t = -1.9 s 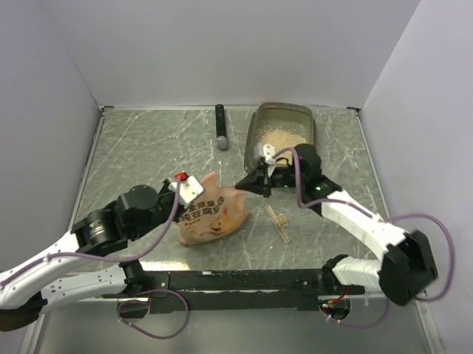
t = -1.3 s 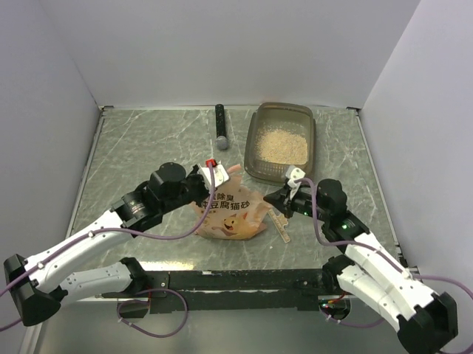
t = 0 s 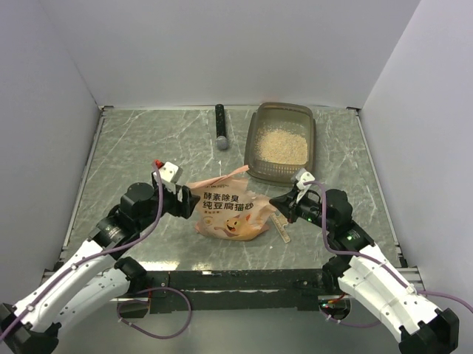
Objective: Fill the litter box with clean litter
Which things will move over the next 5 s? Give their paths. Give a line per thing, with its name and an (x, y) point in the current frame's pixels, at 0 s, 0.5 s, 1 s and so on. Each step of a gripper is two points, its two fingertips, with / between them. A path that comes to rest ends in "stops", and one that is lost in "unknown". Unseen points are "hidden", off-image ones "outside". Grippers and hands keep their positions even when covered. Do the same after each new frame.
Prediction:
orange cat litter bag: (229, 207) (229, 206) (230, 207) (229, 209) (226, 210) (225, 210) (225, 212) (226, 219) (228, 232) stops
robot's left gripper: (181, 187)/(199, 197) (200, 183)/(210, 194) (206, 191)/(210, 196) (206, 198)/(206, 198) (202, 200)/(202, 200) (202, 200)/(202, 200) (202, 201)/(202, 201) (202, 214)/(202, 214) (198, 238)/(198, 238) stops
robot's right gripper: (270, 199)/(270, 199) (269, 200)/(269, 200) (269, 200)/(269, 200) (268, 205)/(269, 204) (262, 211)/(268, 202) (260, 211)/(262, 204) (261, 207)/(261, 207) (262, 223)/(262, 223) (264, 240)/(264, 240) (264, 222)/(268, 222) (240, 230)/(245, 222)

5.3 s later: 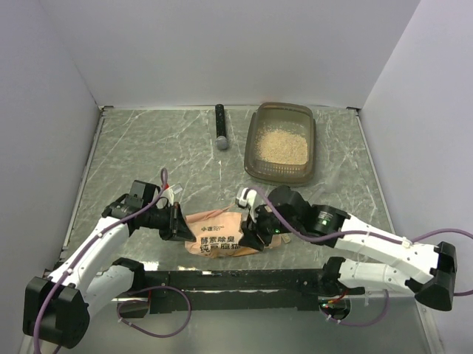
orange cat litter bag: (229, 235) (228, 234) (227, 234) (226, 234) (226, 230) (235, 229) (241, 229) (243, 229) (243, 230) (241, 230) (234, 225)
robot's left gripper: (195, 239)/(195, 239) (195, 239)/(195, 239) (195, 239)/(195, 239) (195, 237)/(195, 237) (187, 198)/(189, 199) (219, 223)/(220, 229) (227, 222)/(231, 237) (238, 222)/(240, 238) (240, 231)/(240, 238) (232, 231)/(232, 231) (215, 215)/(215, 215)
robot's right gripper: (239, 243)/(242, 232) (244, 260)/(246, 244) (246, 254)/(248, 239) (247, 248)/(247, 247) (251, 240)/(251, 240) (258, 234)/(258, 234) (260, 236)/(260, 236) (262, 238)/(262, 238) (262, 239)/(262, 239) (258, 235)/(258, 235) (249, 219)/(249, 219)

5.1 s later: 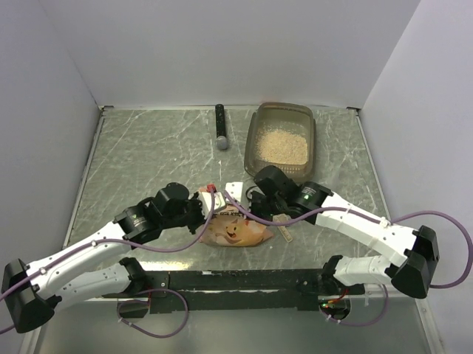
orange cat litter bag: (233, 224) (224, 223) (223, 223) (222, 223) (224, 219) (225, 211) stops
robot's left gripper: (214, 215)/(214, 215) (205, 216)/(205, 216) (204, 216)/(204, 216) (204, 216)/(204, 216) (203, 215)/(203, 215) (204, 200)/(204, 200) (202, 207)/(202, 207) stops
robot's right gripper: (247, 219)/(247, 219) (242, 223)/(241, 217) (253, 219)/(253, 210) (251, 218)/(250, 207) (249, 215)/(249, 215) (251, 201)/(251, 201) (255, 207)/(258, 197) (279, 195)/(292, 187) (280, 212)/(291, 210) (278, 218)/(289, 218) (279, 220)/(285, 220)

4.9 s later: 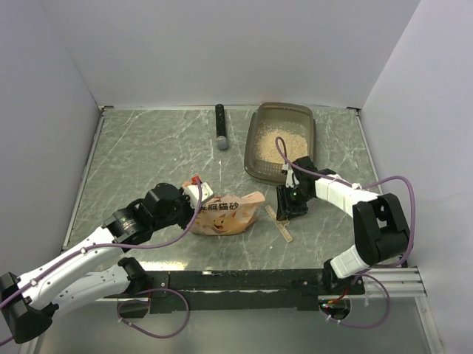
beige bag sealing clip: (280, 224) (277, 222) (278, 201) (270, 190) (258, 196) (246, 206) (243, 207) (241, 210) (240, 211) stops
robot's left gripper: (200, 208)/(200, 208) (200, 208)/(200, 208) (199, 191)/(206, 201) (212, 182)/(220, 191) (233, 187)/(237, 198) (235, 183)/(238, 194) (237, 191)/(237, 191) (233, 194)/(233, 194) (234, 196)/(234, 196) (233, 197)/(233, 197) (232, 198)/(232, 203)
robot's right gripper: (277, 219)/(287, 218) (278, 220)/(278, 220) (280, 202)/(280, 202) (277, 187)/(277, 187) (262, 203)/(262, 203) (253, 208)/(253, 208) (250, 212)/(252, 206) (252, 212)/(261, 193) (242, 215)/(249, 195) (241, 220)/(245, 204) (245, 216)/(245, 216)

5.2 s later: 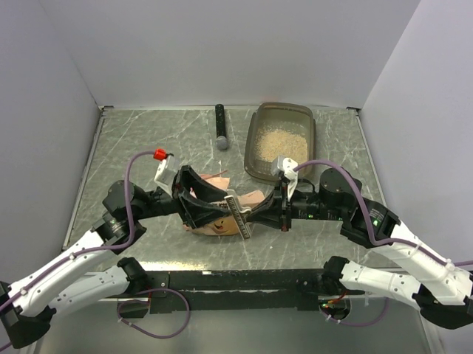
beige bag sealing clip: (239, 215) (257, 196) (269, 199) (265, 210) (264, 213) (263, 214) (260, 211) (246, 202) (230, 203) (228, 203) (233, 209)
robot's left gripper: (231, 196)/(231, 211) (216, 200)/(222, 216) (222, 206)/(226, 220) (224, 201)/(228, 215) (224, 199)/(228, 213) (218, 204)/(222, 217) (218, 212)/(218, 212) (217, 215)/(217, 215) (214, 220)/(214, 220) stops
robot's right gripper: (247, 215)/(247, 215) (265, 199)/(265, 198) (275, 202)/(276, 201) (271, 212)/(271, 210) (270, 215)/(270, 214) (269, 216)/(269, 215) (267, 215)/(268, 213) (255, 198)/(255, 197) (236, 203)/(237, 201) (234, 203)/(234, 202) (243, 208)/(243, 206)

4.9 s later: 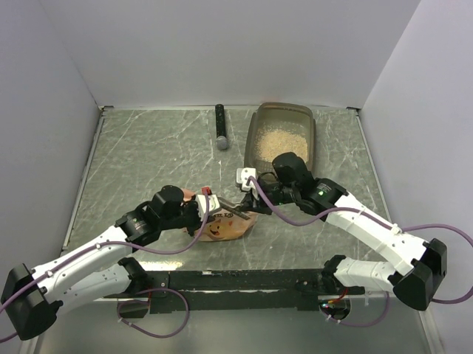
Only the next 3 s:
robot's left gripper: (214, 219)/(214, 219) (215, 218)/(215, 218) (215, 218)/(215, 218) (214, 218)/(214, 218) (213, 216)/(213, 216) (211, 206)/(217, 219) (204, 189)/(217, 216)
robot's right gripper: (240, 208)/(240, 206) (240, 210)/(240, 209) (237, 212)/(237, 211) (238, 214)/(238, 212) (245, 230)/(247, 208) (248, 214)/(260, 189) (246, 196)/(267, 177)

